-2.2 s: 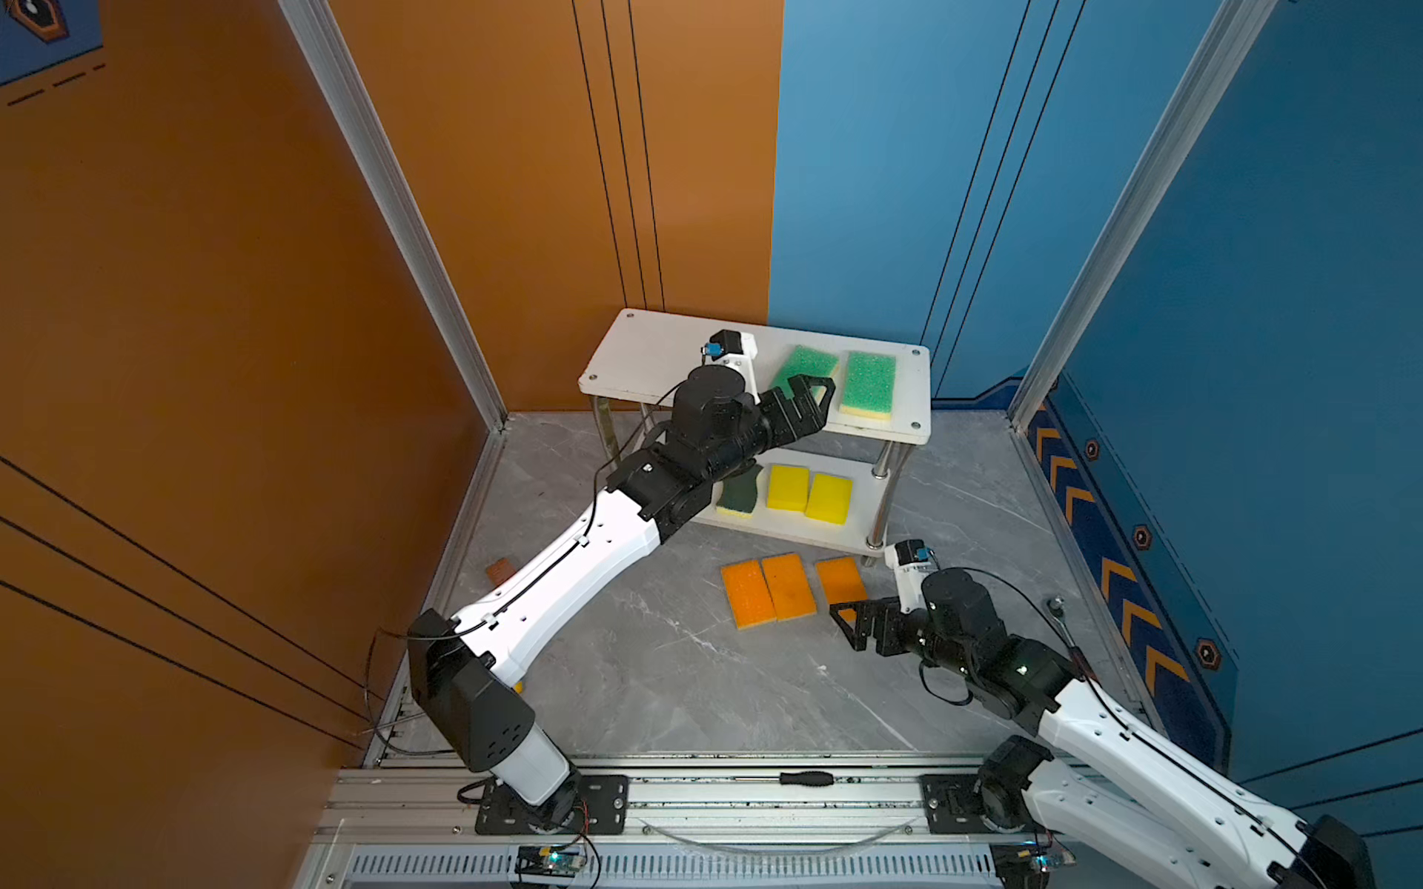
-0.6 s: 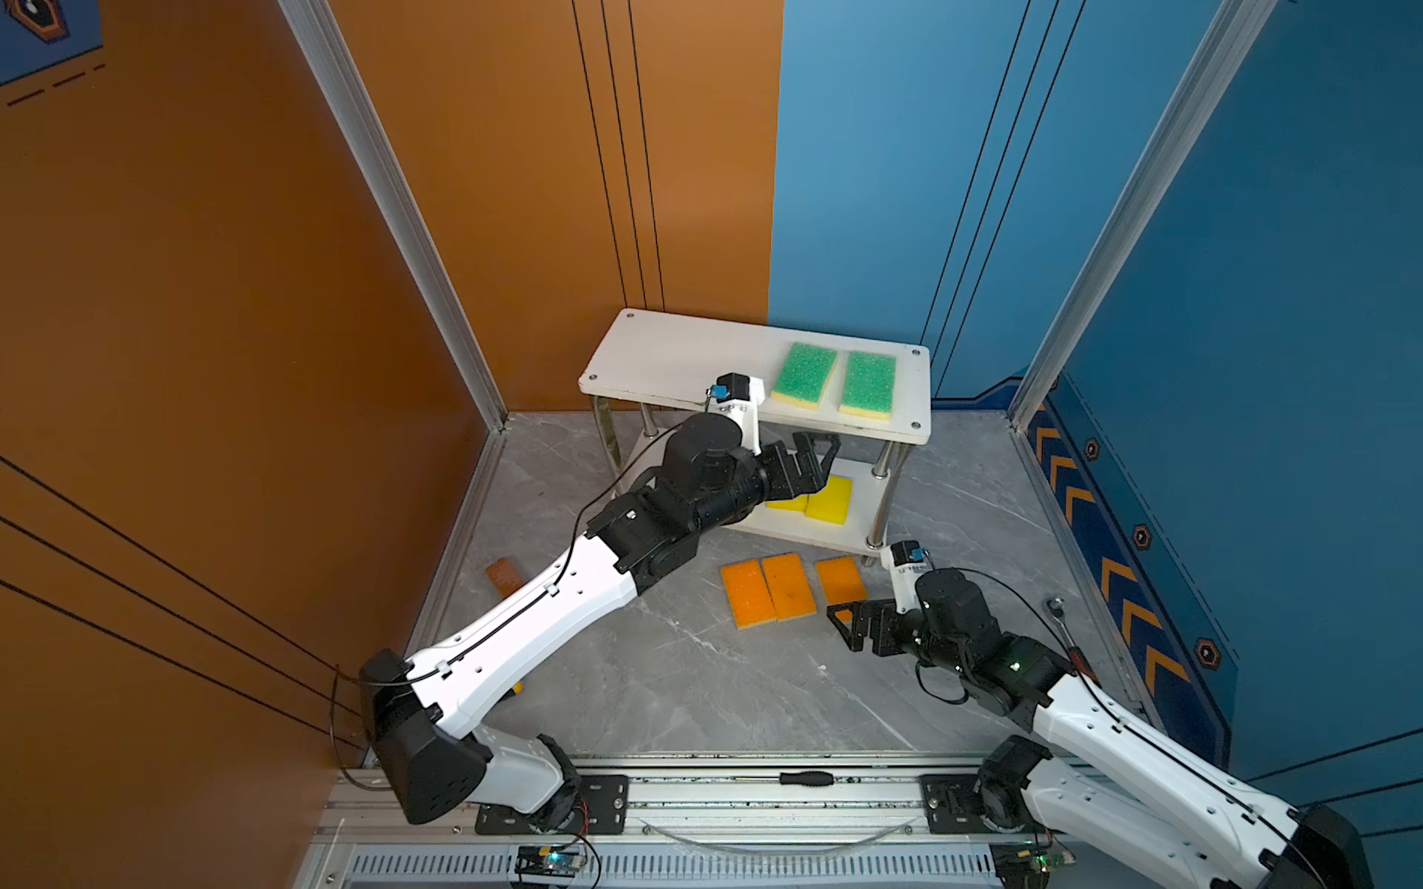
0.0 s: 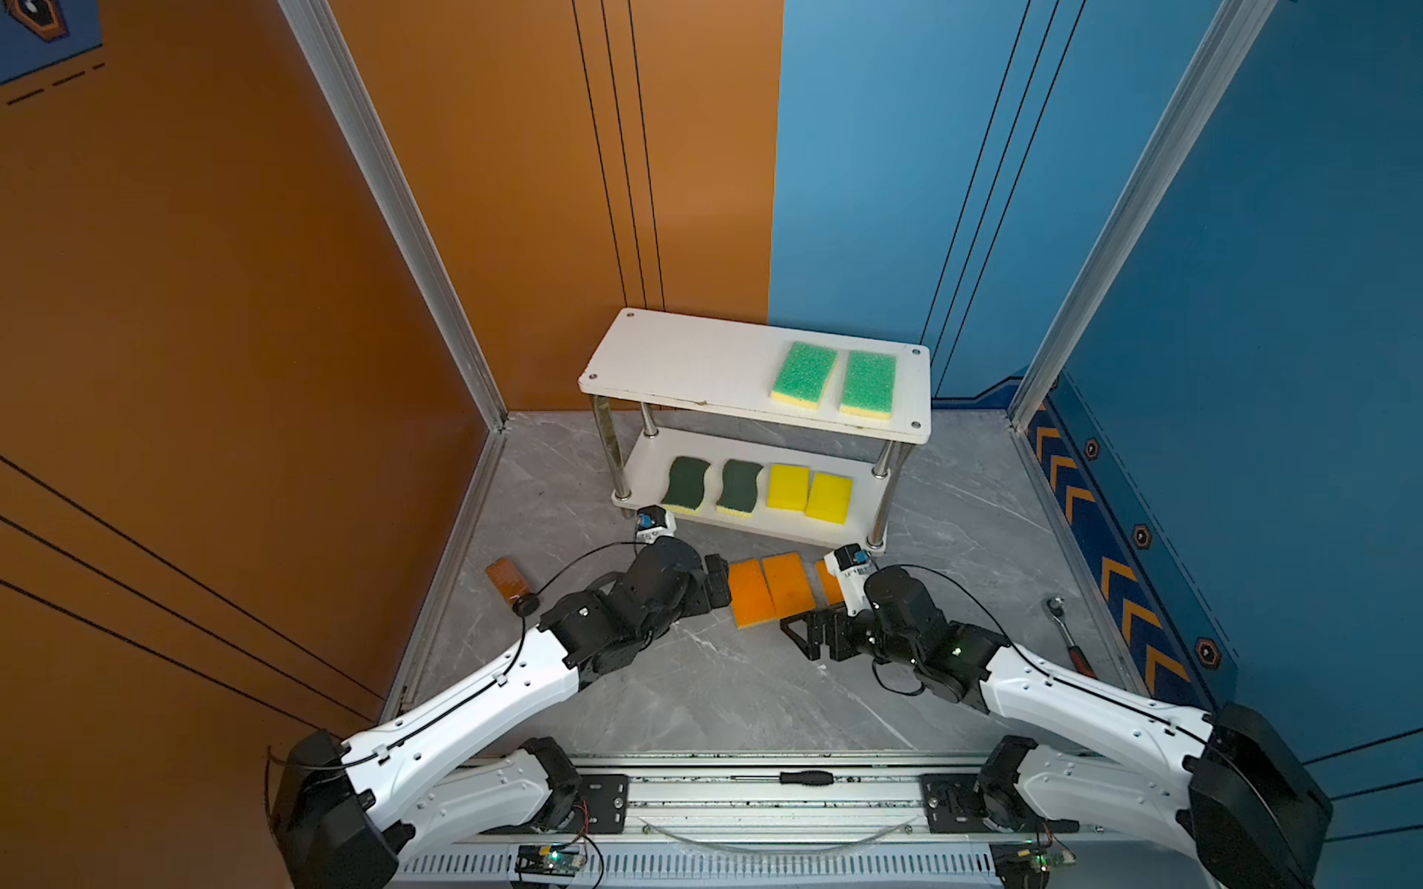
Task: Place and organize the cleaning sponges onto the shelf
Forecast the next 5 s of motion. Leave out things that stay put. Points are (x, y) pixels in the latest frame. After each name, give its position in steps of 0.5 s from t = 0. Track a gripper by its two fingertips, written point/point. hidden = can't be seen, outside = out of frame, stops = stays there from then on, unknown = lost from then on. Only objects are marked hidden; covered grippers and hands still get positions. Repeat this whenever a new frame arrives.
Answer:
orange sponge: (747, 593) (747, 593) (745, 593) (736, 594) (724, 598) (723, 604) (723, 609) hidden hidden hidden hidden
robot's left gripper: (671, 578)/(726, 566) (622, 605)/(677, 585) (600, 623)/(653, 597) (597, 623)/(651, 597) (598, 624)/(651, 598) (622, 622)/(678, 605) (667, 615)/(723, 606) (692, 619)/(748, 617) (698, 625)/(753, 624) stops
robot's right gripper: (784, 624)/(827, 612) (722, 625)/(765, 608) (715, 618)/(761, 604) (713, 626)/(761, 611) (688, 648)/(730, 628) (714, 625)/(752, 606) (759, 603)/(801, 590) (781, 598)/(825, 589) (790, 594)/(834, 589) stops

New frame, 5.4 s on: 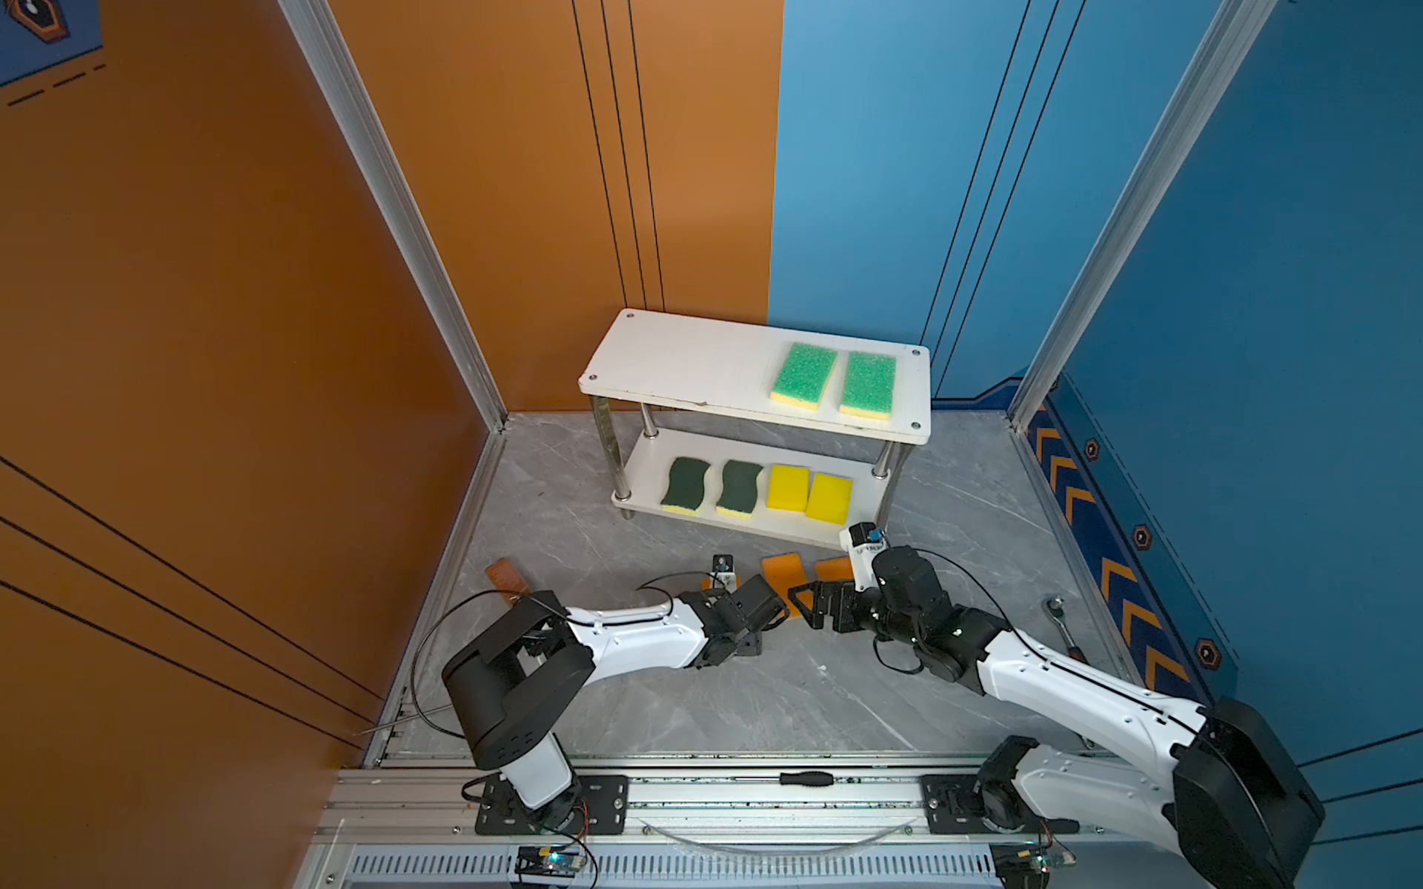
orange sponge: (720, 607) (718, 607) (716, 607) (718, 602) (718, 589) (716, 573) (719, 557) (721, 540) (726, 517) (731, 501) (735, 485)
robot's left gripper: (707, 629)/(748, 629) (702, 629)/(741, 630) (704, 629)/(739, 630) (703, 624)/(737, 627) (704, 614)/(736, 616) (701, 599)/(733, 602) (704, 580)/(737, 584) (703, 564)/(736, 568) (707, 542)/(740, 547) (707, 526)/(742, 533) (711, 511)/(745, 519)

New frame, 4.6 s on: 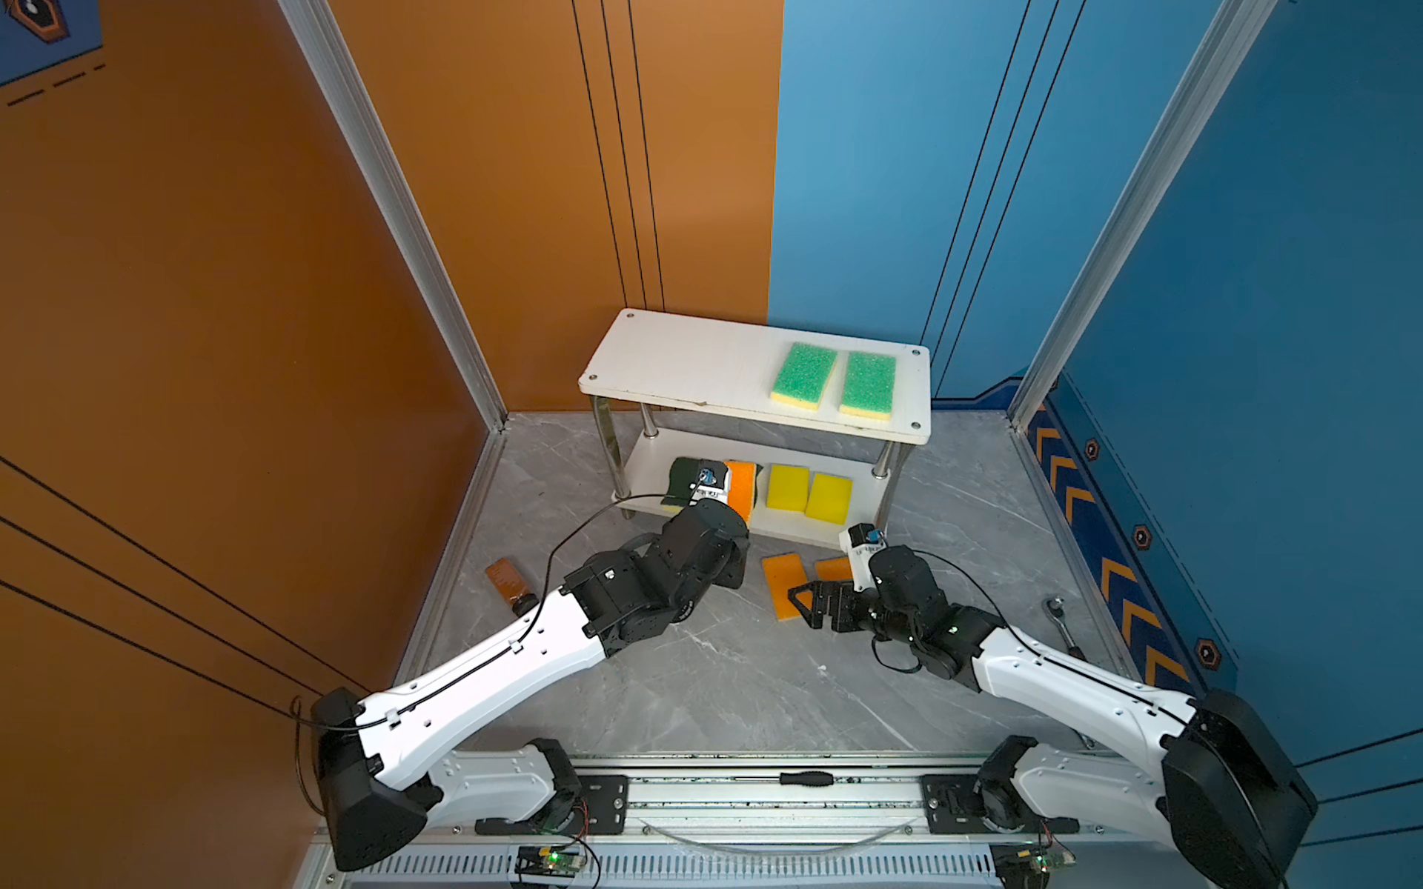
orange sponge: (732, 498) (735, 481) (738, 466) (739, 433) (740, 403) (738, 378) (736, 358) (732, 349) (734, 343) (740, 341) (745, 344)
robot's left gripper: (708, 524)/(742, 531) (712, 509)/(746, 517) (714, 494)/(748, 503) (716, 463)/(752, 475) (712, 435)/(748, 446) (714, 405)/(750, 415) (713, 386)/(749, 396) (711, 381)/(746, 389) (710, 369)/(745, 377) (715, 366)/(749, 373) (722, 370)/(756, 378)

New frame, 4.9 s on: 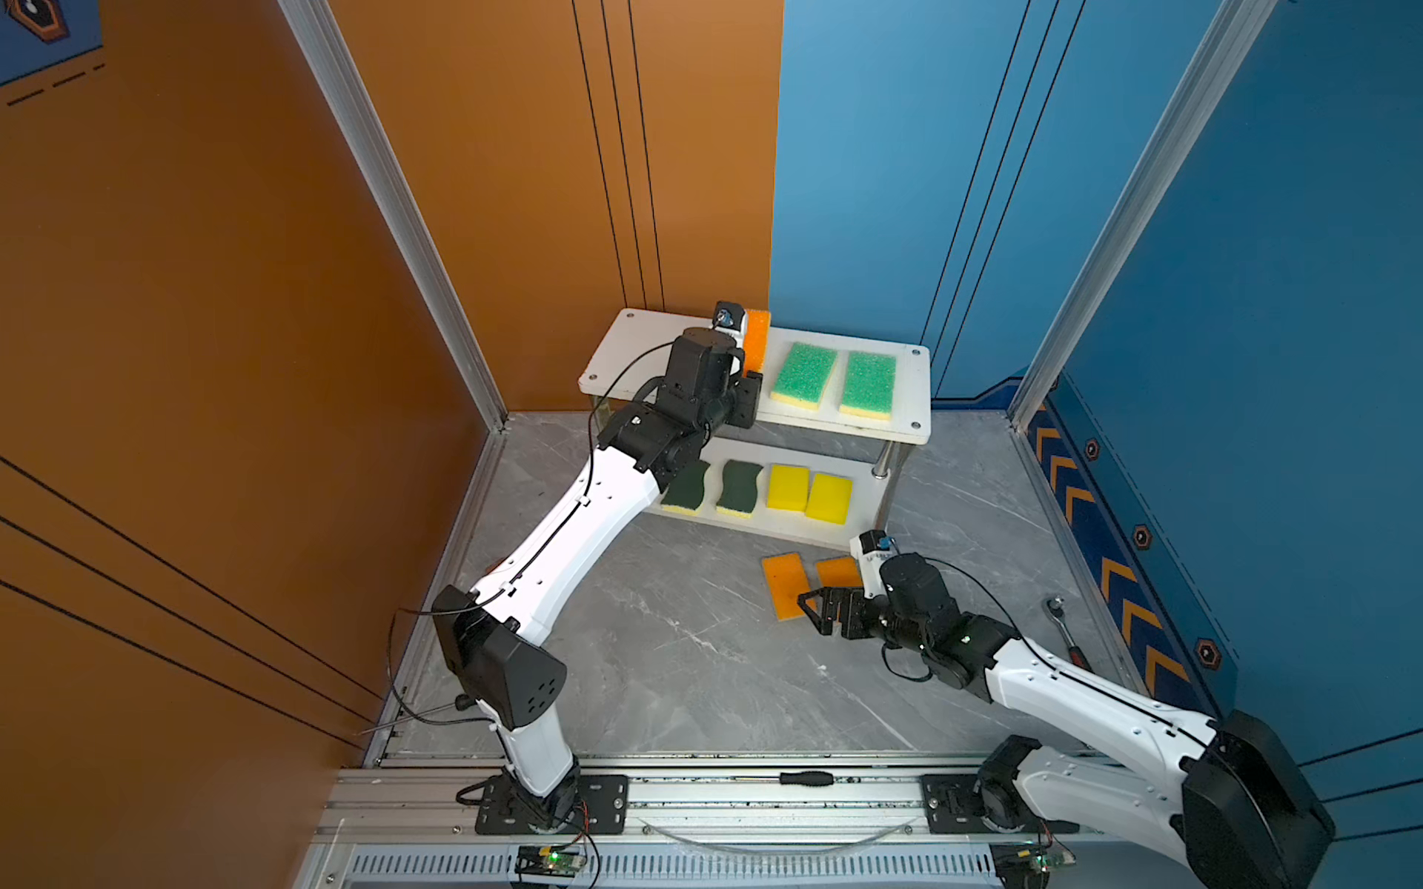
robot's left gripper: (721, 370)/(755, 378) (726, 370)/(760, 377) (734, 368)/(767, 376) (747, 370)/(781, 378) (743, 371)/(778, 380) (732, 372)/(768, 379) (734, 368)/(771, 375) (745, 367)/(782, 374) (748, 368)/(787, 374) (739, 361)/(780, 367) (729, 362)/(770, 369)

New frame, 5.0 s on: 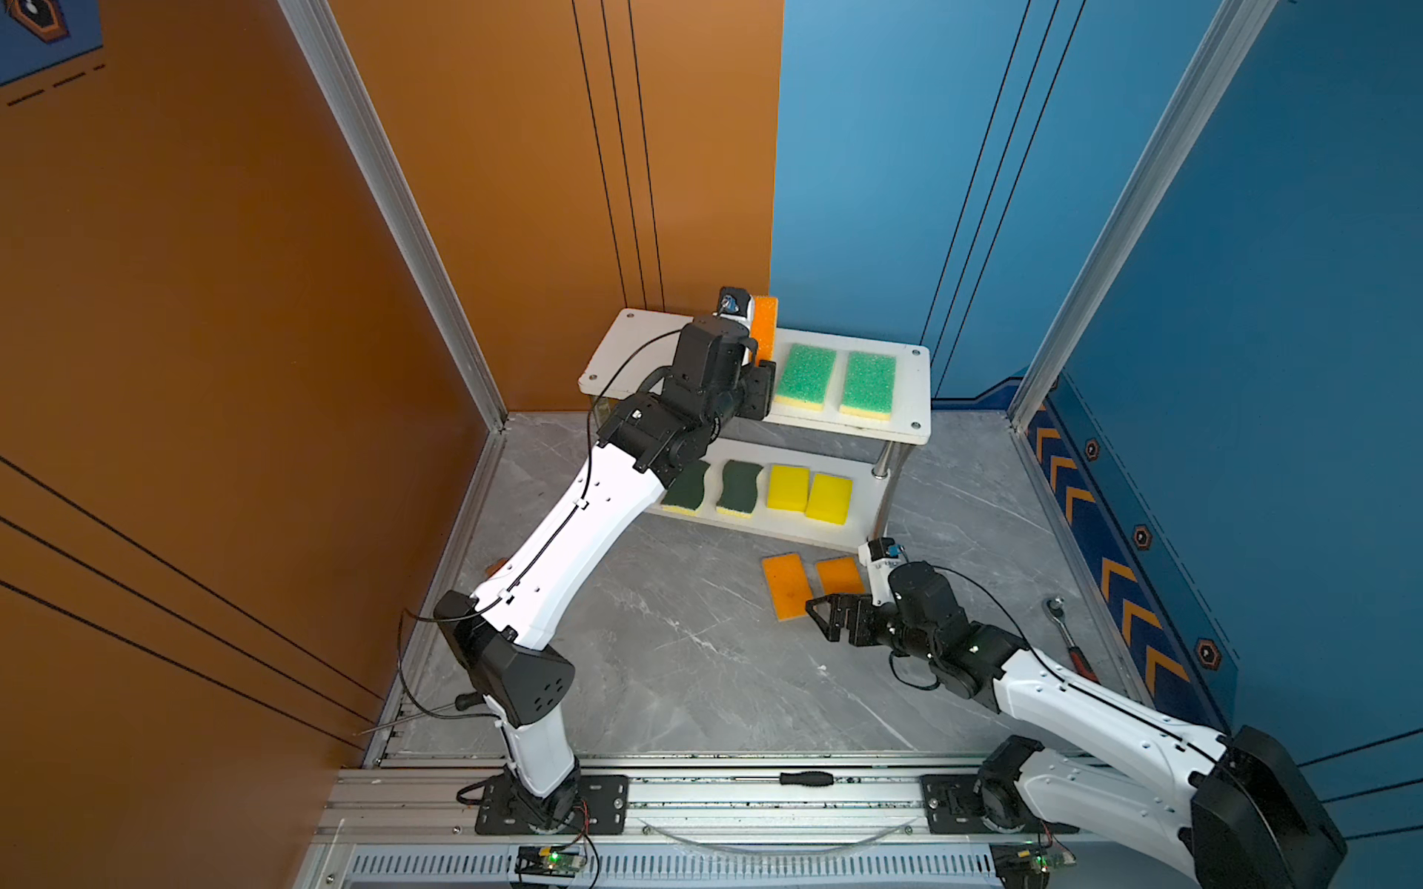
orange sponge: (751, 331) (751, 338) (752, 349) (753, 365) stops
robot's left gripper: (729, 362)/(770, 369) (726, 367)/(769, 375) (728, 371)/(771, 379) (727, 373)/(771, 382) (728, 376)/(774, 384) (726, 375)/(776, 385) (718, 368)/(772, 377) (702, 371)/(760, 381) (693, 402)/(755, 415) (682, 450)/(745, 461) (678, 484)/(738, 490)

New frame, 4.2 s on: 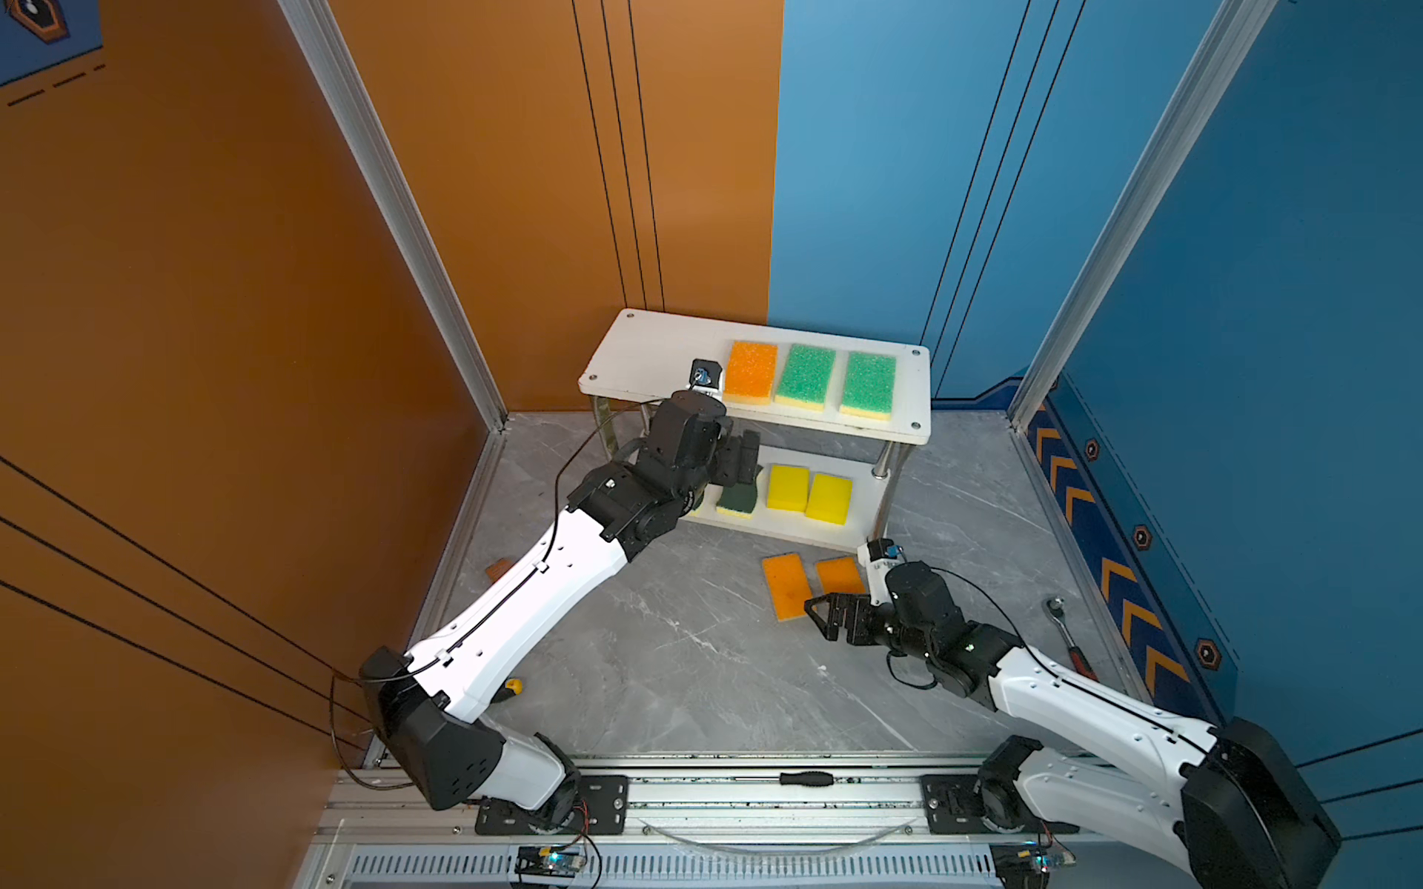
robot's left gripper: (689, 425)/(752, 436) (679, 464)/(741, 473) (676, 501)/(735, 506) (673, 548)/(730, 550) (673, 569)/(728, 568) (674, 577)/(728, 575) (671, 584)/(725, 581) (670, 586)/(724, 584) (668, 592)/(722, 588) (666, 590)/(720, 587) (683, 591)/(737, 594)
robot's right gripper: (809, 605)/(853, 606) (805, 609)/(850, 611) (796, 610)/(840, 612) (785, 610)/(829, 610) (775, 612)/(819, 611) (777, 605)/(823, 604) (773, 605)/(819, 604) (770, 606)/(816, 604) (760, 609)/(803, 606) (746, 607)/(785, 604) (768, 588)/(807, 584)

